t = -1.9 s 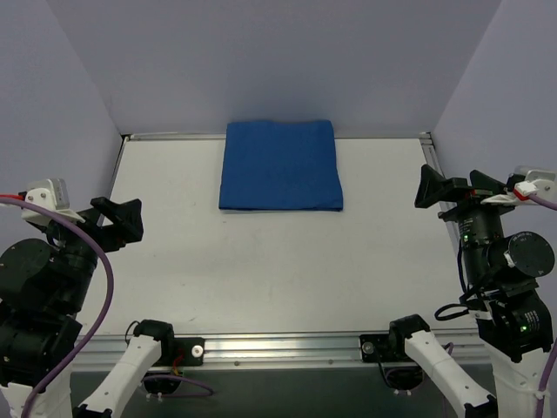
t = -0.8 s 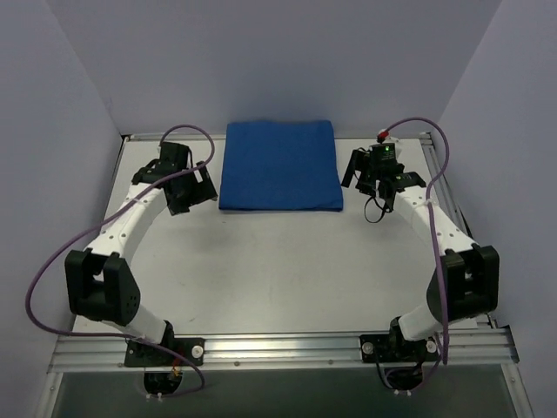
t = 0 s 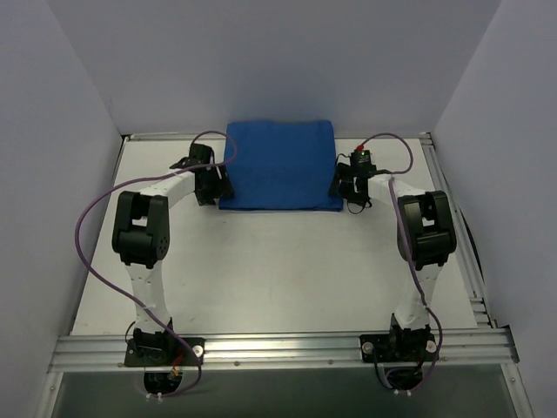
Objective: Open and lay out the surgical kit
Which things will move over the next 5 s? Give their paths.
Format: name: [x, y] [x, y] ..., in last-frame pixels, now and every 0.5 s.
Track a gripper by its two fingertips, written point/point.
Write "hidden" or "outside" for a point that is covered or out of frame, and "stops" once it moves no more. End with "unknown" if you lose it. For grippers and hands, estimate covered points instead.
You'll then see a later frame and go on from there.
blue surgical drape: [280, 166] [280, 175] [279, 191] [275, 217] stops
left gripper: [231, 197]/[211, 205] [227, 207]/[216, 212] [223, 224]/[218, 227] [218, 254]/[213, 258] [217, 256]/[212, 260] [202, 235]/[176, 250] [180, 230]/[146, 250] [168, 235]/[135, 253] [169, 236]/[136, 254] [172, 235]/[139, 253] [175, 233]/[142, 252]
right gripper: [331, 194]/[346, 201] [334, 205]/[343, 210] [337, 223]/[340, 227] [338, 249]/[341, 253] [339, 253]/[344, 258] [304, 239]/[324, 243] [243, 263]/[265, 251] [207, 285]/[222, 263] [207, 281]/[217, 265] [209, 275]/[216, 266] [223, 264]/[227, 261]

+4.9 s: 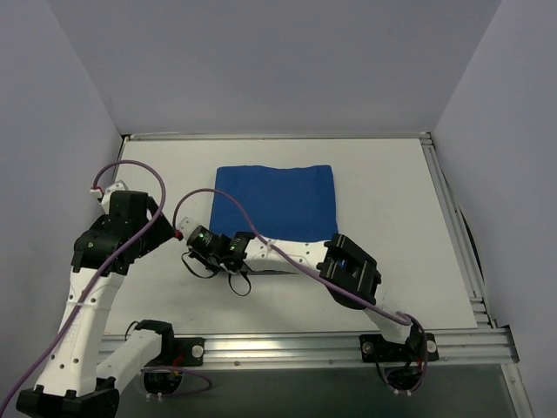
blue surgical drape: [275, 220] [277, 217] [308, 217] [333, 220] [340, 221] stops
left gripper: [174, 233]/[141, 253] [184, 231]/[151, 249] [191, 230]/[158, 247] [193, 234]/[159, 251] [201, 237]/[168, 251] [290, 230]/[262, 231] [350, 269]/[328, 258] [350, 277]/[333, 269] [346, 275]/[334, 269] [342, 272]/[336, 268] [321, 253]/[316, 251]
right gripper: [211, 269]/[216, 266] [299, 226]/[303, 226] [407, 210]/[411, 212] [451, 218]/[475, 217] [439, 203]/[485, 204] [391, 190]/[433, 202] [397, 201]/[437, 214] [394, 204]/[434, 218] stops

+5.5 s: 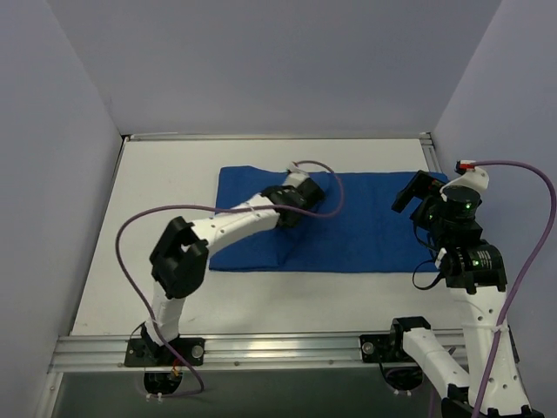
blue surgical drape: [339, 221] [312, 222] [285, 224] [279, 224] stops
left gripper: [291, 226]/[285, 225] [217, 220]/[211, 222] [143, 215]/[137, 218] [142, 208]/[119, 224] [163, 207]/[137, 229] [157, 213]/[137, 238] [147, 216]/[130, 241] [154, 187]/[135, 214] [200, 160]/[175, 184] [233, 160]/[203, 181] [237, 164]/[208, 182]
right gripper: [393, 210]/[433, 222] [388, 212]/[428, 224] [383, 214]/[422, 225] [376, 208]/[410, 220] [368, 199]/[395, 216] [373, 207]/[401, 229] [392, 211]/[418, 237] [387, 195]/[415, 221] [356, 189]/[386, 209] [329, 197]/[360, 211] [318, 202]/[351, 212]

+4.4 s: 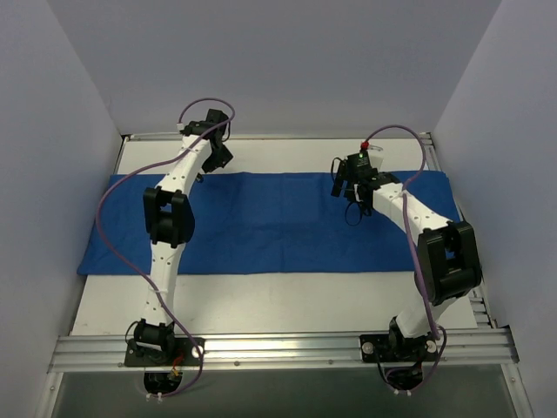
left gripper: [231, 159]/[202, 181] [237, 163]/[207, 182] [237, 166]/[211, 181] [234, 170]/[216, 180] [229, 174]/[221, 179] [228, 176]/[222, 179] [225, 171]/[220, 173] [225, 168]/[220, 169] [226, 168]/[221, 169] [226, 166]/[221, 167] [225, 163]/[220, 165]
right gripper: [332, 195]/[364, 210] [319, 202]/[351, 212] [318, 203]/[351, 212] [318, 203]/[351, 212] [318, 204]/[351, 212] [318, 197]/[350, 207] [318, 179]/[345, 193] [319, 168]/[341, 185] [318, 168]/[339, 183] [316, 169]/[336, 182] [314, 170]/[333, 181]

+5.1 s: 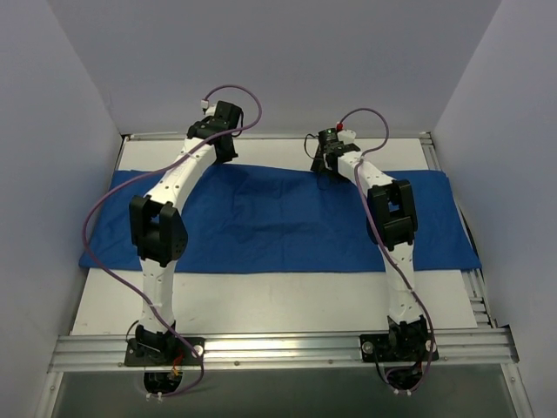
blue surgical drape: [279, 221] [279, 221] [279, 221] [279, 221] [279, 221] [279, 221] [280, 221] [280, 222] [283, 230] [284, 250] [285, 257]
left gripper: [225, 163]/[220, 165] [225, 163]/[220, 165] [225, 164]/[220, 165] [225, 164]/[220, 166] [225, 164]/[220, 166] [225, 165]/[220, 167] [223, 170]/[217, 172] [211, 202]/[206, 204] [181, 254]/[177, 258] [193, 265]/[168, 243] [218, 228]/[184, 242]
right gripper: [313, 171]/[332, 181] [325, 171]/[341, 180] [336, 172]/[350, 179] [341, 173]/[352, 178] [347, 174]/[355, 178] [354, 175]/[359, 178] [370, 178]/[375, 181] [391, 201]/[396, 205] [431, 265]/[436, 271] [406, 262]/[428, 275] [367, 226]/[396, 237]

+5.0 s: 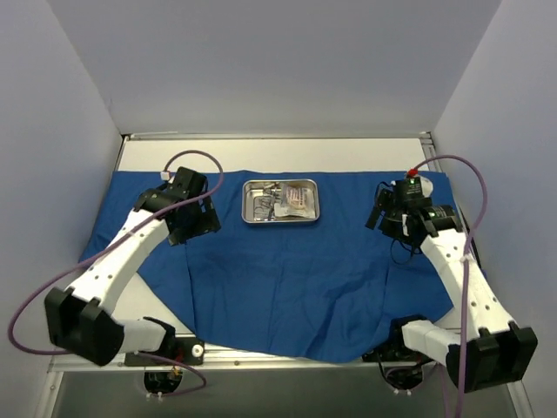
blue surgical drape: [285, 257] [285, 257] [285, 257] [285, 256] [285, 240] [285, 220] [285, 211] [285, 207] [283, 206] stops
metal tray of instruments: [280, 201] [280, 201] [280, 201] [280, 201] [279, 186] [280, 168] [281, 160] [280, 156] [278, 155] stops
left gripper: [218, 229]/[184, 243] [222, 211]/[192, 218] [217, 207]/[196, 210] [209, 206]/[201, 208] [208, 191]/[203, 191] [210, 174]/[205, 174] [211, 168]/[206, 168] [210, 164]/[205, 165] [208, 163]/[202, 164] [205, 161]/[198, 164] [201, 151]/[181, 166]
right gripper: [367, 226]/[396, 238] [356, 216]/[388, 227] [354, 214]/[382, 223] [361, 213]/[373, 217] [360, 196]/[367, 198] [359, 178]/[365, 180] [359, 169]/[365, 171] [359, 166]/[365, 168] [358, 164]/[364, 167] [356, 163]/[364, 167] [354, 162]/[371, 171]

